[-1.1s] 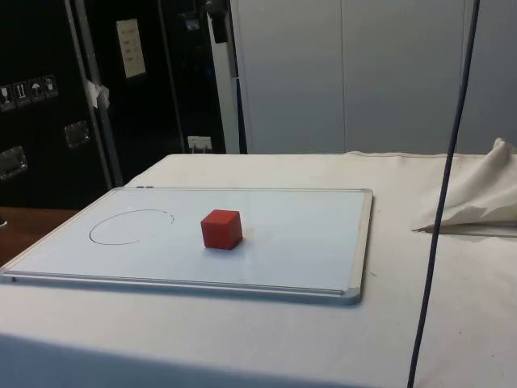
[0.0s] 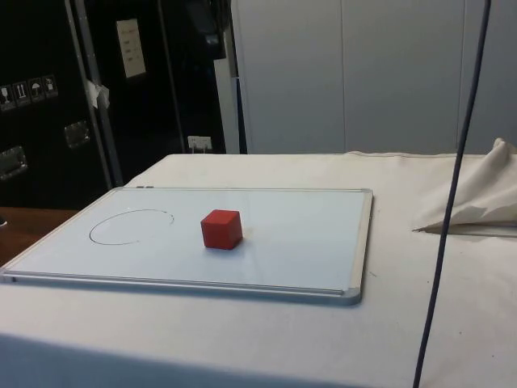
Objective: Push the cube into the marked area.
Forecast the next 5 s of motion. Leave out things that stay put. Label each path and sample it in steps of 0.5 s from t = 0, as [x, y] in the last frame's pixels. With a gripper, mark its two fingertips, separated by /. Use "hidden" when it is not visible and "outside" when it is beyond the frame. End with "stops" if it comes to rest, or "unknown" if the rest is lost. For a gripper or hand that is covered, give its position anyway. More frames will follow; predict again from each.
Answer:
red cube: [221, 230] [221, 230] [221, 230] [221, 230] [221, 230] [221, 230] [214, 229] [195, 226] [172, 224] [151, 221] [134, 219]
robot gripper: [217, 58]/[219, 57] [224, 73]/[226, 72] [242, 108]/[243, 107] [243, 146]/[244, 145] [245, 183]/[247, 181] [245, 214]/[247, 212] [232, 233]/[234, 230] [213, 238]/[215, 235] [191, 239]/[192, 235] [170, 236]/[171, 233] [149, 230]/[151, 227]

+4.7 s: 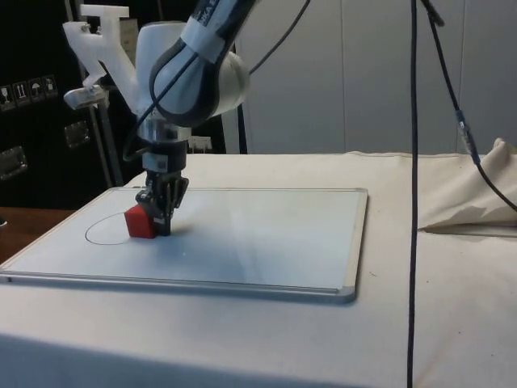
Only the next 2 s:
red cube: [144, 221] [127, 218] [123, 218] [119, 218] [116, 217]
robot gripper: [162, 235]/[164, 232] [141, 226]/[143, 224] [131, 211]/[133, 209] [121, 195]/[124, 193] [115, 186]/[118, 184]

